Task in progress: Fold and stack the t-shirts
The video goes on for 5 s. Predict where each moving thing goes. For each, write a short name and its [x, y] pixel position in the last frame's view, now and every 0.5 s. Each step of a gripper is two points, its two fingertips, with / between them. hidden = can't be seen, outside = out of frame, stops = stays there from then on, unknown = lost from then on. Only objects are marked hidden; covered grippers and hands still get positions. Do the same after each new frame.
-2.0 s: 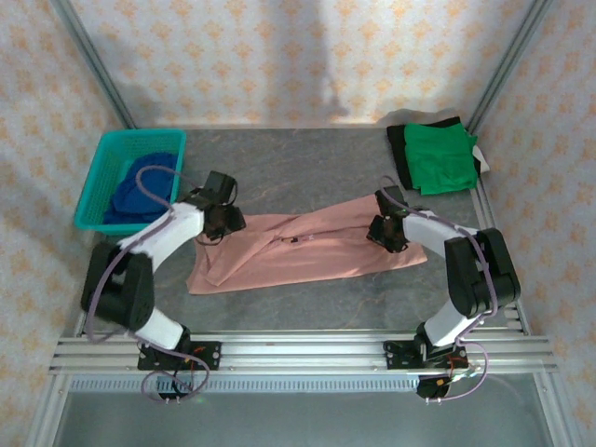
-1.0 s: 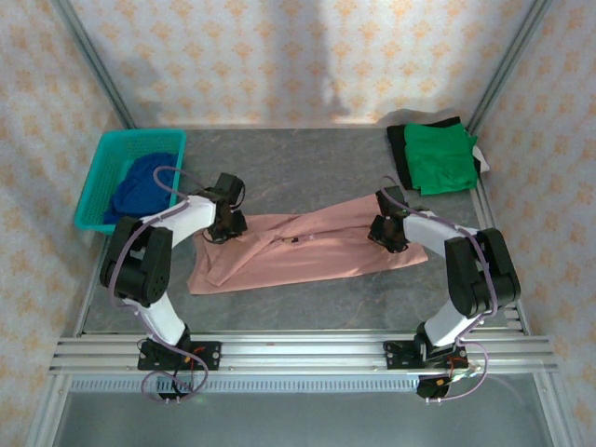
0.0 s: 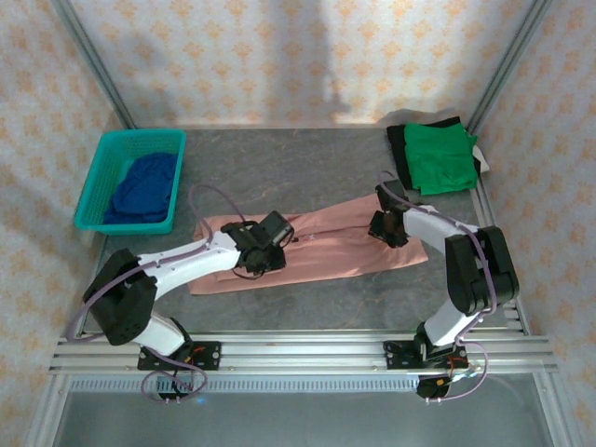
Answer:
pink t-shirt: [305, 247] [305, 247] [305, 248] [305, 248] [305, 248] [309, 245] [315, 239] [320, 234] [319, 236] [314, 237] [308, 237]
robot's left gripper: [267, 264]/[277, 261] [236, 248]/[254, 241] [232, 259]/[248, 256] [231, 284]/[246, 281] [224, 269]/[244, 261] [232, 234]/[249, 228] [252, 181]/[269, 175] [256, 186]/[273, 180] [288, 159]/[311, 148] [283, 145]/[307, 133] [265, 190]/[293, 185]
robot's right gripper: [377, 232]/[386, 237] [371, 222]/[380, 227] [369, 225]/[379, 229] [369, 226]/[379, 232] [364, 217]/[374, 222] [368, 221]/[378, 225] [372, 246]/[384, 250] [370, 245]/[381, 248] [350, 263]/[364, 267] [340, 283]/[352, 286] [341, 275]/[361, 281]

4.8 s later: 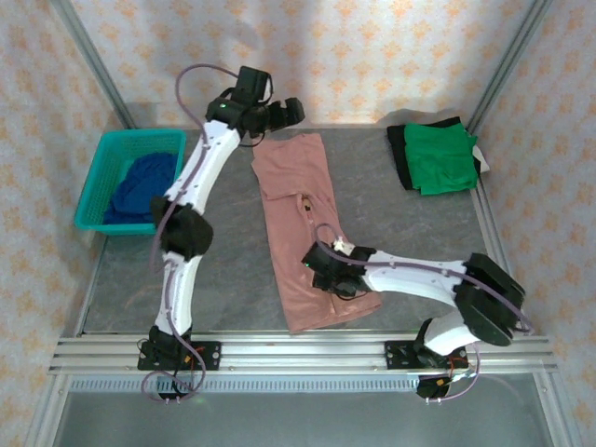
pink t-shirt: [308, 237] [308, 237] [307, 237] [307, 237] [307, 237] [306, 237] [304, 231] [298, 205] [298, 196] stops
robot's left gripper: [269, 126]/[298, 116] [257, 301]/[285, 301] [288, 314]/[306, 313] [269, 318]/[296, 317] [270, 322]/[293, 323] [273, 321]/[281, 322] [295, 309]/[295, 309] [255, 224]/[255, 224] [258, 195]/[258, 195] [254, 192]/[265, 187] [231, 192]/[253, 184]
robot's right gripper: [322, 279]/[337, 283] [364, 297]/[385, 303] [367, 304]/[374, 306] [334, 300]/[349, 303] [360, 298]/[378, 302] [367, 303]/[379, 304] [351, 294]/[351, 294] [329, 213]/[329, 213] [329, 187]/[329, 187] [329, 179]/[339, 181] [304, 196]/[311, 197]

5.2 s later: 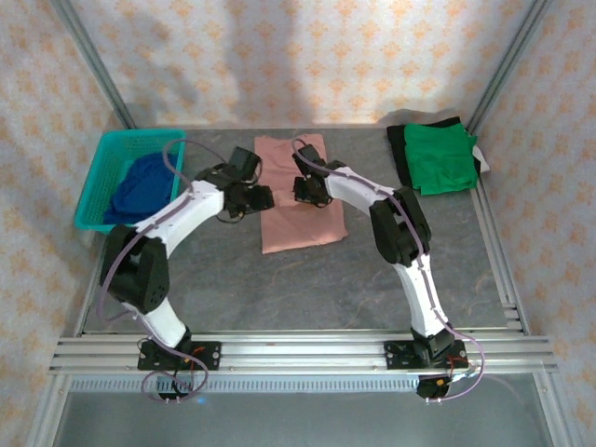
pink t-shirt: [298, 195] [303, 191] [302, 191] [302, 191] [304, 191] [298, 192] [292, 193] [291, 185] stops
robot's left gripper: [245, 208]/[266, 203] [262, 217]/[278, 214] [270, 234]/[291, 229] [272, 246]/[288, 242] [282, 242]/[282, 242] [265, 237]/[265, 237] [249, 196]/[249, 196] [254, 155]/[254, 155] [239, 159]/[256, 152] [271, 165]/[278, 163] [254, 157]/[268, 152]
robot's right gripper: [302, 196]/[306, 197] [314, 182]/[325, 185] [336, 217]/[354, 221] [340, 220]/[357, 225] [346, 225]/[350, 227] [340, 231]/[340, 231] [328, 188]/[328, 188] [325, 164]/[327, 165] [333, 158]/[349, 165] [305, 175]/[312, 177] [312, 185]/[318, 187]

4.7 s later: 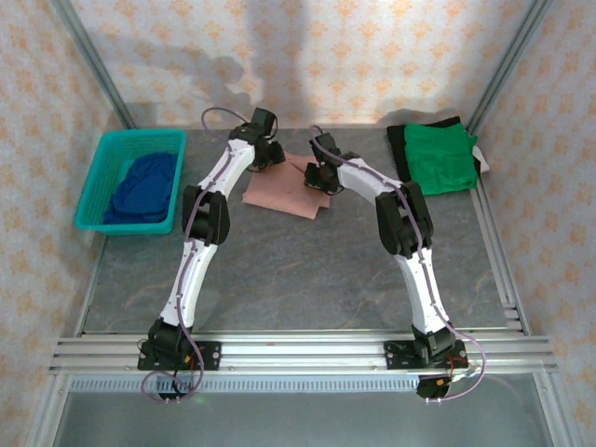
pink t-shirt: [290, 183] [292, 184] [294, 186] [296, 191] [297, 195] [303, 196] [308, 198] [312, 203] [322, 222] [330, 239] [332, 239]
robot's left gripper: [268, 163]/[278, 159] [247, 162]/[263, 157] [260, 212]/[274, 210] [288, 236]/[301, 235] [260, 172]/[276, 167] [260, 175]/[266, 174] [242, 192]/[258, 188] [276, 239]/[291, 235] [243, 206]/[257, 201] [281, 230]/[297, 228] [279, 234]/[295, 232]
robot's right gripper: [310, 183]/[315, 184] [313, 176]/[317, 177] [331, 165]/[334, 167] [341, 156]/[349, 160] [315, 208]/[321, 211] [331, 216]/[335, 218] [313, 166]/[335, 168] [309, 176]/[326, 176] [340, 229]/[356, 233] [344, 219]/[366, 224] [336, 222]/[365, 223]

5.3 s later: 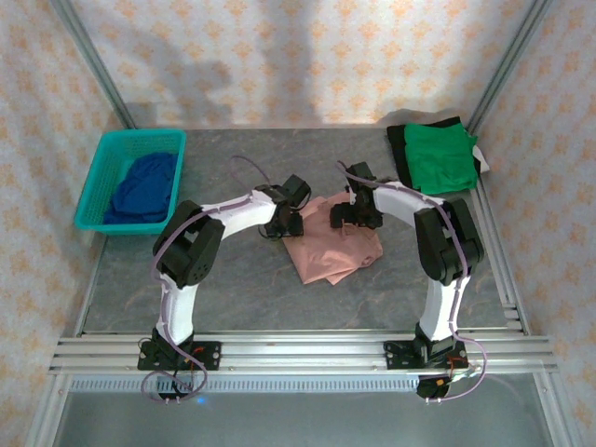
pink t-shirt: [332, 238] [327, 239] [346, 226] [350, 228] [352, 228] [361, 219] [384, 196] [409, 178] [435, 160] stops
robot's left gripper: [279, 233]/[295, 232] [277, 198]/[293, 197] [240, 185]/[257, 181] [239, 195]/[256, 191] [237, 197]/[254, 194] [234, 198]/[250, 194] [221, 196]/[238, 192] [217, 200]/[234, 195] [213, 207]/[232, 202] [165, 218]/[200, 206] [159, 239]/[193, 230]
robot's right gripper: [337, 224]/[364, 223] [347, 227]/[350, 228] [363, 207]/[363, 208] [361, 206]/[383, 209] [359, 218]/[388, 221] [370, 217]/[371, 217] [397, 150]/[398, 150] [447, 139]/[447, 139] [453, 144]/[477, 150] [447, 168]/[478, 183] [420, 228]/[451, 241]

